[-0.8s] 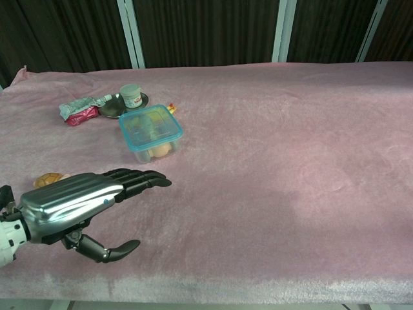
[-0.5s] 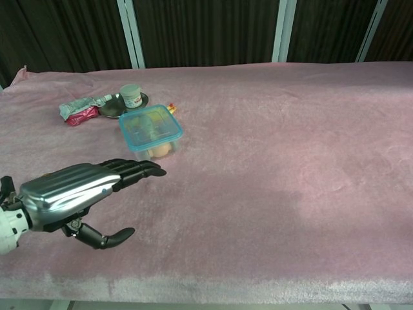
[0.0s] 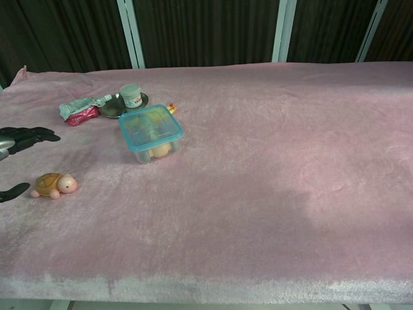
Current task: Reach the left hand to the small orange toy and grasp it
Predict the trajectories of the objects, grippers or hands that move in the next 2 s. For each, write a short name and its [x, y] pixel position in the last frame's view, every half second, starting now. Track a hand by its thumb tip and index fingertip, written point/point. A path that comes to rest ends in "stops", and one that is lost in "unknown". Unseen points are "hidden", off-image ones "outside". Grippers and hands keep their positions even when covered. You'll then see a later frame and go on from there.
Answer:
small orange toy turtle: [54, 185] [54, 188] [51, 187] [59, 182] [61, 193]
robot hand: [29, 185]/[60, 138] [37, 200]/[59, 178] [41, 189]/[52, 178] [50, 184]/[60, 173] [19, 198]/[45, 135]

